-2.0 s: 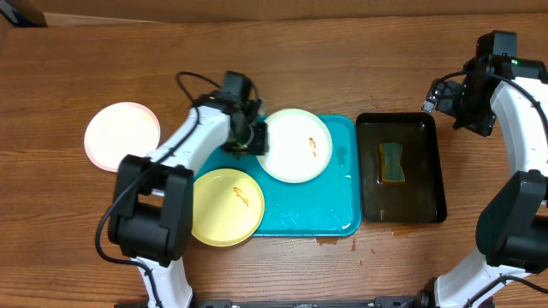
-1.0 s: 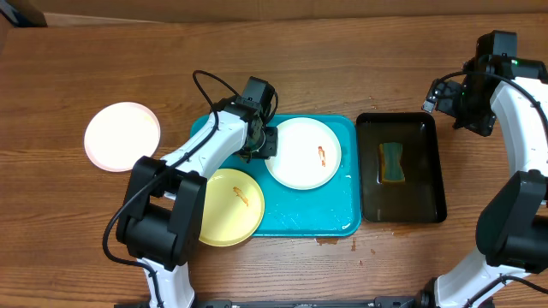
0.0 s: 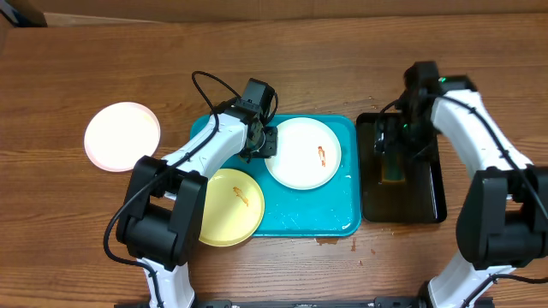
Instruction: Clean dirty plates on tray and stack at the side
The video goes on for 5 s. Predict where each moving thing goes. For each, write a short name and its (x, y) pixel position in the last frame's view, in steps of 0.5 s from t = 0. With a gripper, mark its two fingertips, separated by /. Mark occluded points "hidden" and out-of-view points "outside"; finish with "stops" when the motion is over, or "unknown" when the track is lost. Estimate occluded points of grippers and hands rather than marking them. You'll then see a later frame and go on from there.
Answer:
green and yellow sponge: (392, 163) (392, 165) (392, 167) (393, 169) (394, 175) (393, 177) (396, 177) (399, 177) stops
robot's right gripper: (378, 154)/(412, 159) (381, 153)/(409, 158) (384, 160)/(400, 162) (384, 175)/(401, 178) (390, 183)/(391, 183) (382, 167)/(404, 171) (398, 171)/(399, 171) (392, 170)/(408, 172) (395, 170)/(409, 172) (392, 171)/(410, 174) (391, 175)/(407, 178)

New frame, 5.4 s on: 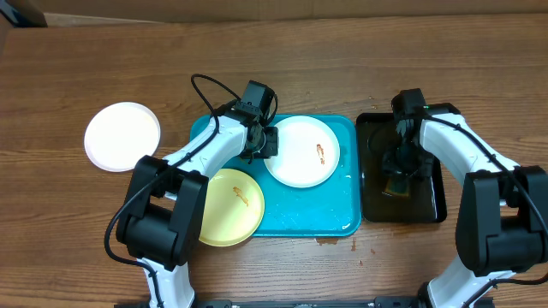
green and yellow sponge: (398, 181) (398, 181) (394, 177) (393, 176) (390, 166) (390, 150) (398, 150) (403, 150) (385, 146) (340, 128) (333, 144)
robot's right gripper: (392, 175)/(407, 178) (392, 175)/(407, 178) (390, 172)/(398, 174) (388, 171)/(398, 173) (392, 171)/(392, 171) (391, 146)/(391, 146) (398, 144)/(398, 144) (407, 145)/(407, 145) (391, 135)/(391, 135) (330, 122)/(330, 122) (329, 141)/(329, 141)

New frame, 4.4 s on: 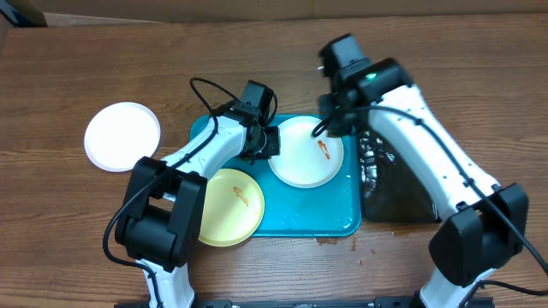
green and yellow sponge: (341, 125) (334, 140) (330, 150) (324, 154) (308, 160) (339, 144) (378, 132) (397, 155) stops
robot's left gripper: (268, 151)/(269, 151) (268, 151)/(269, 151) (268, 151)/(269, 151) (268, 151)/(269, 151) (264, 150)/(265, 150) (265, 151)/(267, 150) (263, 151)/(269, 150) (261, 151)/(271, 150) (261, 151)/(273, 150) (270, 152)/(270, 152) (259, 144)/(269, 144)
robot's right gripper: (336, 118)/(336, 118) (329, 139)/(329, 139) (331, 145)/(331, 145) (331, 147)/(332, 147) (307, 161)/(307, 161) (314, 141)/(314, 141) (381, 131)/(381, 131) (396, 153)/(400, 154) (392, 135)/(419, 140) (441, 110)/(481, 127) (444, 109)/(483, 126)

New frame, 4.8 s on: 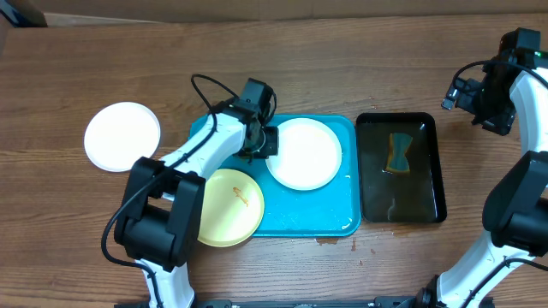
white plate: (304, 154) (303, 151) (301, 149) (316, 147) (356, 147) (396, 146) (397, 145) (382, 146) (312, 115) (143, 117) (103, 126)
robot's left gripper: (265, 150)/(266, 150) (263, 151)/(273, 151) (268, 155)/(268, 155) (265, 118)/(265, 118) (317, 111)/(317, 112) (373, 131)/(373, 131) (374, 126)/(374, 126) (366, 140)/(366, 141) (279, 102)/(279, 102) (95, 134)/(95, 134) (58, 168)/(58, 168)

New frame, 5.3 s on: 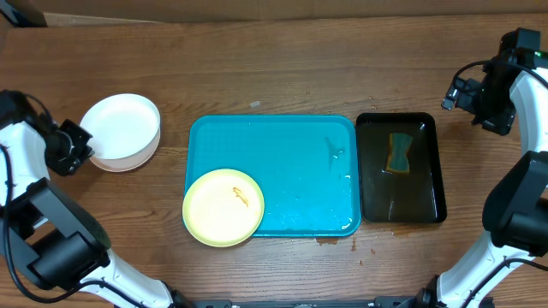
yellow plate: (223, 207) (223, 207) (223, 207) (223, 207) (223, 207) (223, 207) (223, 207) (238, 195) (251, 186) (253, 185) (258, 181)
robot's left gripper: (92, 153)/(92, 153) (85, 157)/(87, 154) (102, 175)/(124, 147) (169, 188)/(194, 169) (177, 207)/(212, 191) (183, 249)/(205, 231) (191, 249)/(202, 240) (204, 224)/(205, 224) (224, 188)/(227, 185) (211, 183)/(224, 178) (216, 193)/(220, 191)

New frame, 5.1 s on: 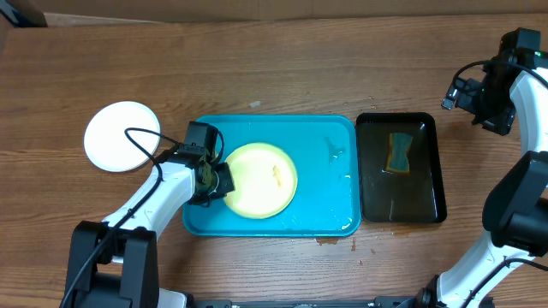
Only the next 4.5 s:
yellow plate: (259, 181) (268, 177) (277, 174) (280, 169) (281, 164) stops
robot's left gripper: (221, 190)/(222, 190) (240, 182)/(258, 175) (229, 168)/(249, 164) (241, 174)/(242, 174) (243, 167)/(244, 166) (239, 165)/(246, 163) stops
robot's right gripper: (444, 109)/(483, 126) (444, 109)/(483, 126) (444, 109)/(483, 126) (444, 109)/(483, 126) (444, 109)/(483, 126) (426, 111)/(458, 131) (404, 137)/(429, 148) (385, 163)/(407, 167) stops

